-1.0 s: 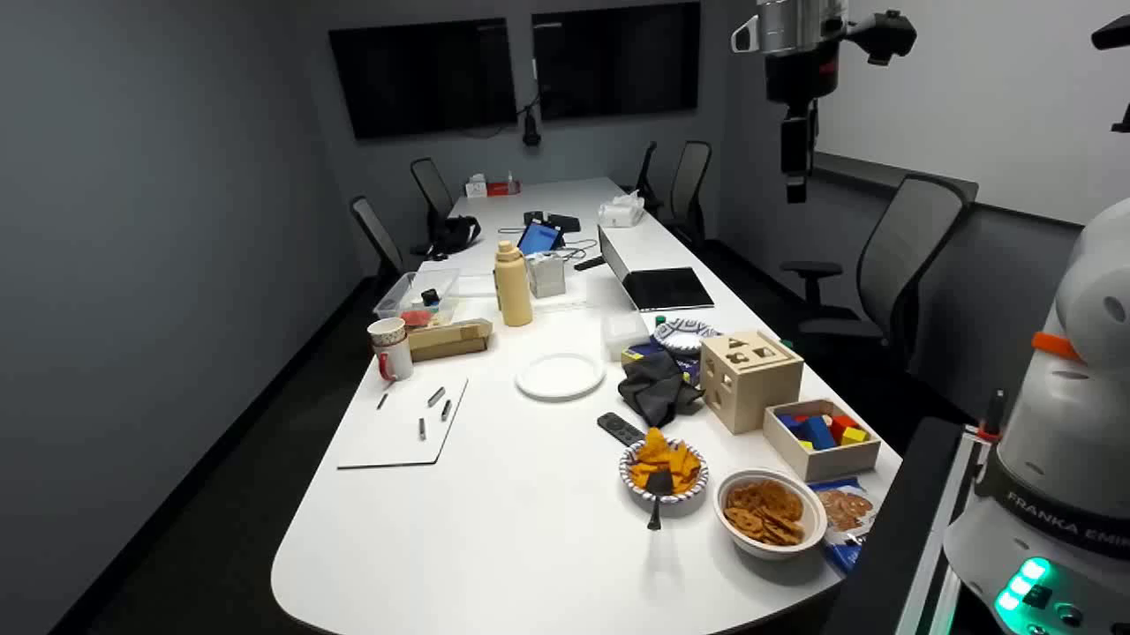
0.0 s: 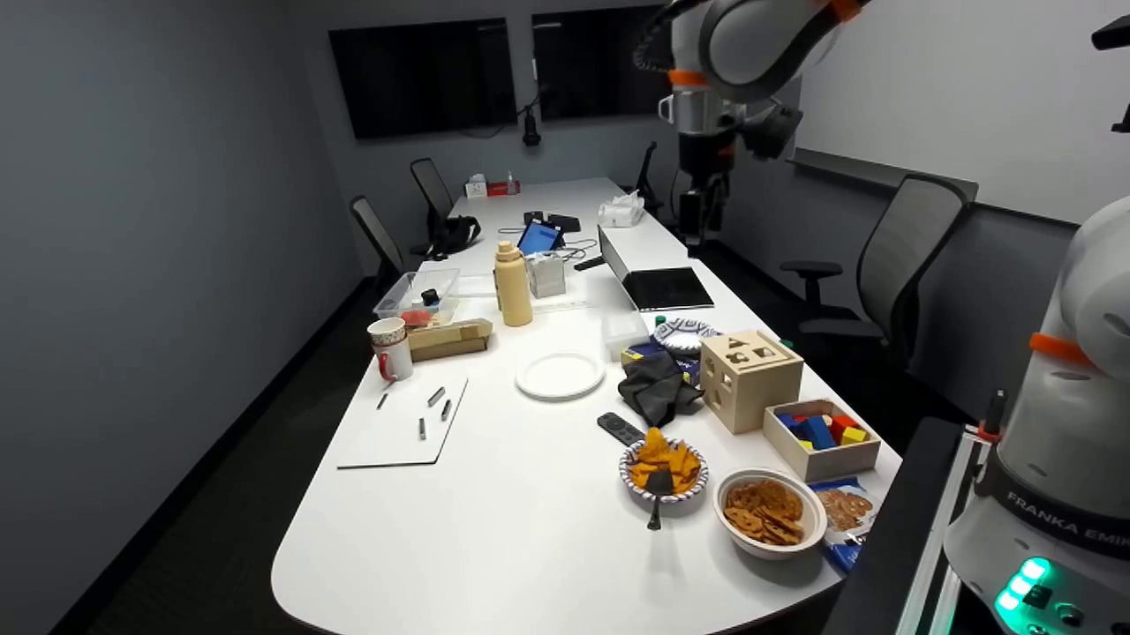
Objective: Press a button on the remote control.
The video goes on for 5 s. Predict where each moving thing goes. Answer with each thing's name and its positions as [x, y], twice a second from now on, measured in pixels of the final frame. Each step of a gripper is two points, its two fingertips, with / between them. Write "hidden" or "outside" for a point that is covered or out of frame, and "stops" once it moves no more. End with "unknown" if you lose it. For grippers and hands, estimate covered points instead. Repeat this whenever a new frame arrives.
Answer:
gripper: [713, 231]/[696, 257] [656, 313]/[636, 339] [635, 372]/[615, 393] [617, 398]/[610, 404] [617, 411]/[616, 412] [621, 418]/[621, 418] [621, 423]/[621, 423] [622, 426]/[622, 426] [621, 427]/[621, 427] [621, 427]/[621, 427] [609, 409]/[609, 409]

